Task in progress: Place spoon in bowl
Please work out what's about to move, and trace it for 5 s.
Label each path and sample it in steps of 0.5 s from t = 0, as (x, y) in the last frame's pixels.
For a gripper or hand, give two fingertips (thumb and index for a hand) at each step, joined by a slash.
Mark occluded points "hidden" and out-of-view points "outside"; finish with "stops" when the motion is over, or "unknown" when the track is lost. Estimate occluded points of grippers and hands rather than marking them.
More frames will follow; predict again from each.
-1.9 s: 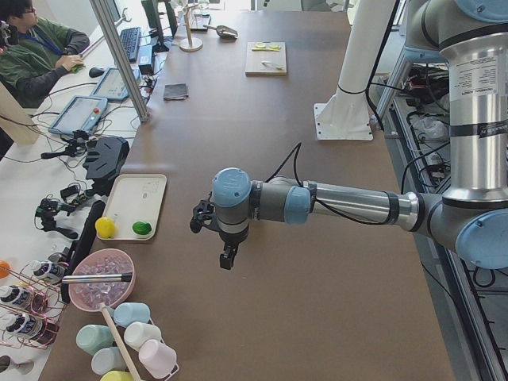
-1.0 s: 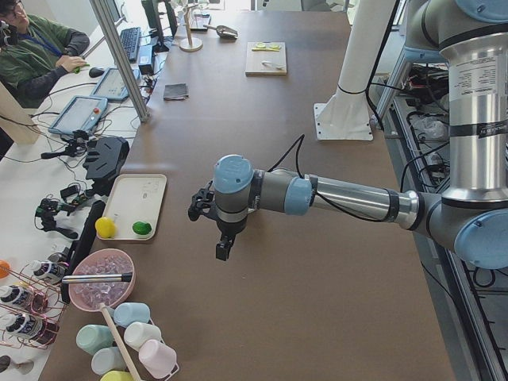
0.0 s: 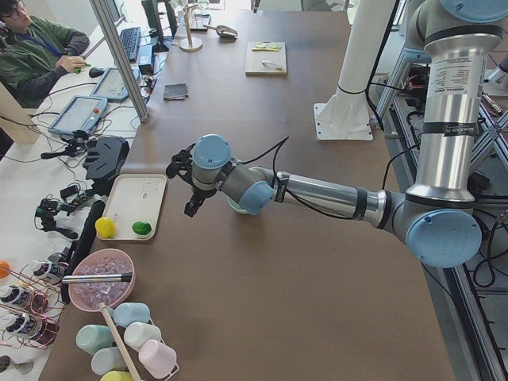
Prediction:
light green bowl: (244, 199) hidden hidden hidden hidden hidden (245, 127) hidden hidden hidden (257, 115)
robot's left gripper: (193, 212)/(209, 191) (214, 211)/(224, 191) (223, 221)/(232, 202) (229, 219)/(238, 203) (235, 205)/(236, 204) (233, 170)/(233, 169) (241, 139)/(241, 138) (251, 126)/(251, 125) (247, 127)/(250, 117) (217, 146)/(225, 128) (203, 182)/(214, 163)
robot's right gripper: (252, 15)/(253, 8) (251, 24)/(253, 18) (251, 26)/(253, 20) (251, 26)/(253, 21) (250, 26)/(252, 20) (250, 26)/(252, 20) (250, 26)/(252, 20) (250, 26)/(252, 21) (249, 27)/(252, 22) (254, 34)/(258, 29) (263, 51)/(269, 45)

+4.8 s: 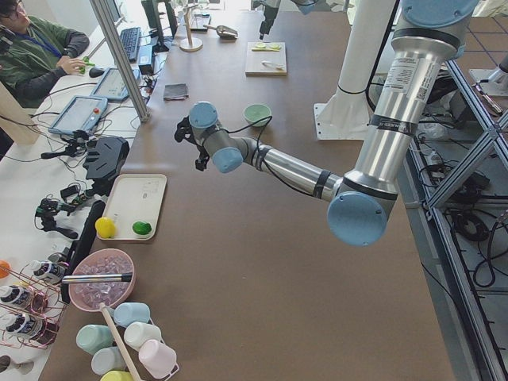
white spoon: (272, 65) (272, 65) (272, 65) (272, 65) (272, 65) (273, 65) (273, 65) (272, 66) (267, 74) (263, 83) (259, 94)
robot's left gripper: (204, 167)/(214, 148) (204, 188)/(215, 169) (205, 191)/(216, 171) (205, 191)/(217, 172) (206, 192)/(217, 172) stops
robot's right gripper: (259, 41)/(264, 36) (267, 58)/(272, 52) (270, 64)/(273, 58) (269, 67)/(272, 62) (270, 67)/(272, 63) (270, 67)/(272, 64) (270, 68)/(271, 65) (269, 66)/(270, 64) (264, 74)/(265, 72) (257, 89)/(259, 88) (250, 104)/(254, 102)

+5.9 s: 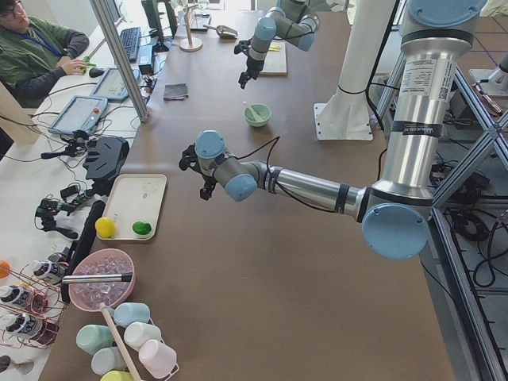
robot's left gripper: (209, 196)/(220, 176) (196, 211)/(210, 190) (190, 239)/(206, 215) (208, 266)/(222, 240) (212, 274)/(227, 248) (224, 278)/(235, 251) (224, 269)/(236, 242) stops
robot's right gripper: (241, 91)/(252, 83) (238, 57)/(243, 47) (242, 23)/(241, 13) (257, 2)/outside (263, 6)/outside (264, 7)/outside (265, 8)/(266, 1) (265, 8)/(266, 1) stops

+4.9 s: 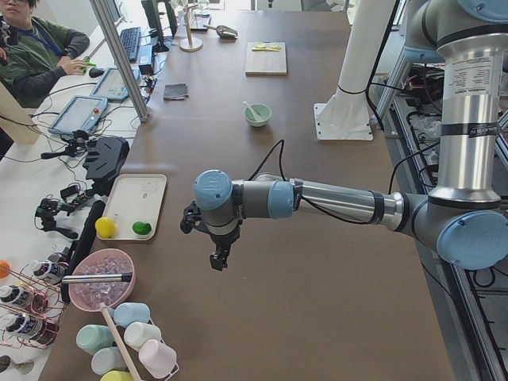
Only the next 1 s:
hand on the left: (81, 60)/(88, 65) (49, 41)/(56, 41) (16, 22)/(25, 18)

